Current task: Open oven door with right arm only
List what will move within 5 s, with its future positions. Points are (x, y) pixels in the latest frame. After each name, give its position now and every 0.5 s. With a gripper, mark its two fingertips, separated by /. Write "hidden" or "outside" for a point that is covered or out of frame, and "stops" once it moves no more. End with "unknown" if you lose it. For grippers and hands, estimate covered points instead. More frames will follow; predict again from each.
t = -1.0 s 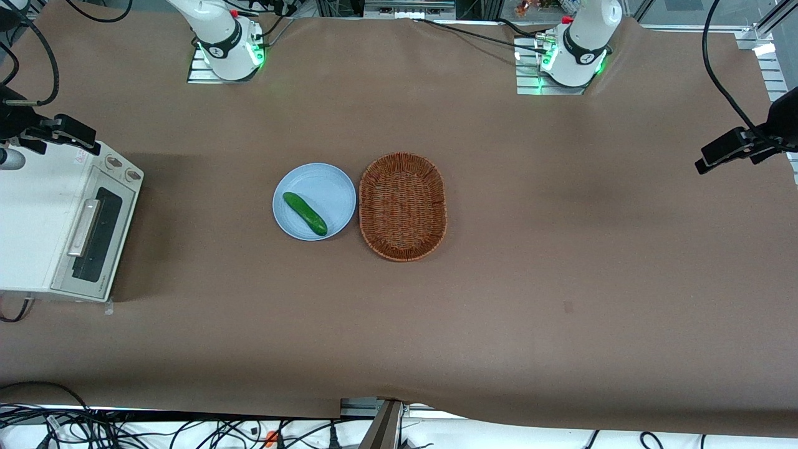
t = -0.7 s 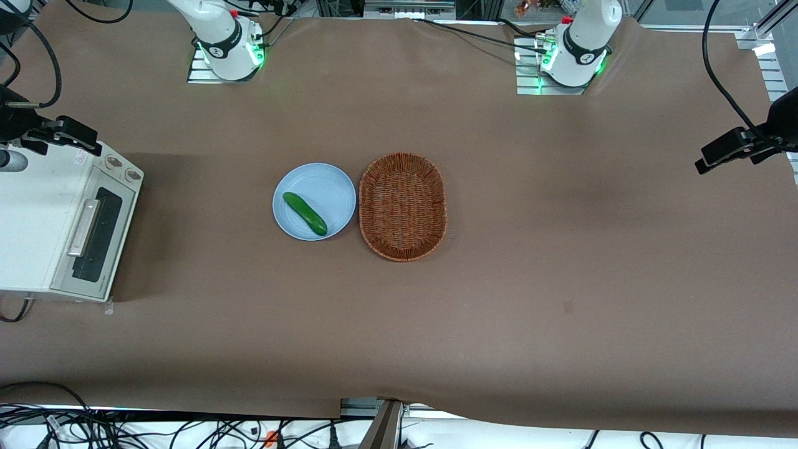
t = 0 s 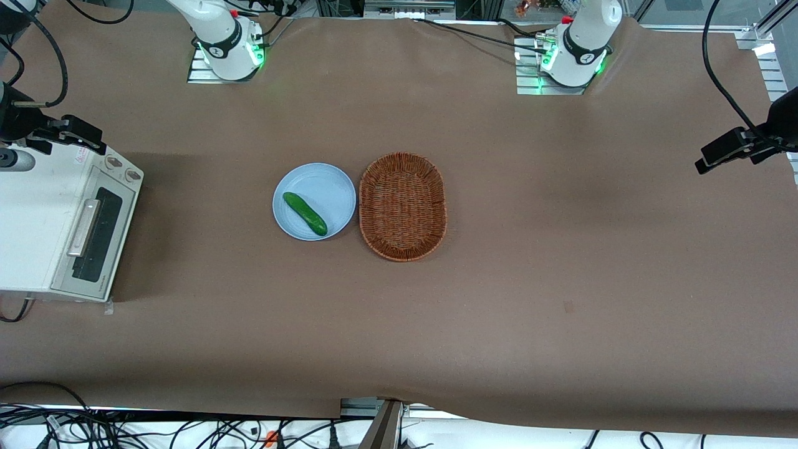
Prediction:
toaster oven door: (95, 234) (95, 234) (95, 234) (95, 234) (95, 234) (95, 234) (95, 234) (100, 235) (108, 235) (117, 236) (129, 238)
gripper: (53, 150)/(103, 151) (54, 150)/(103, 150) (58, 145)/(106, 145) (95, 162)/(110, 162) (83, 179)/(83, 179) (87, 223)/(88, 223) (73, 234)/(73, 234) (74, 235)/(74, 235) (78, 236)/(79, 236) (115, 242)/(115, 242) (146, 249)/(147, 249)

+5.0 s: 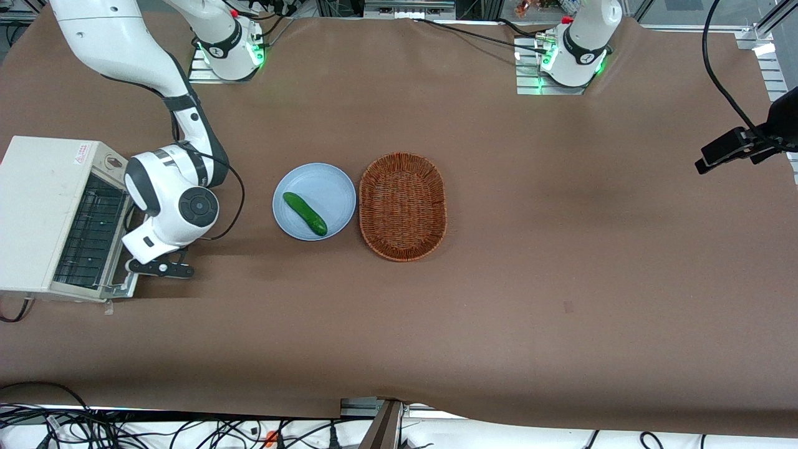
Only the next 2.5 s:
toaster oven door: (130, 238) (144, 243) (151, 247) stops
gripper: (147, 249)/(148, 249) (175, 258)/(175, 258) (182, 257)/(183, 257) (205, 250)/(205, 250) (146, 237)/(167, 237) (55, 177)/(102, 177)

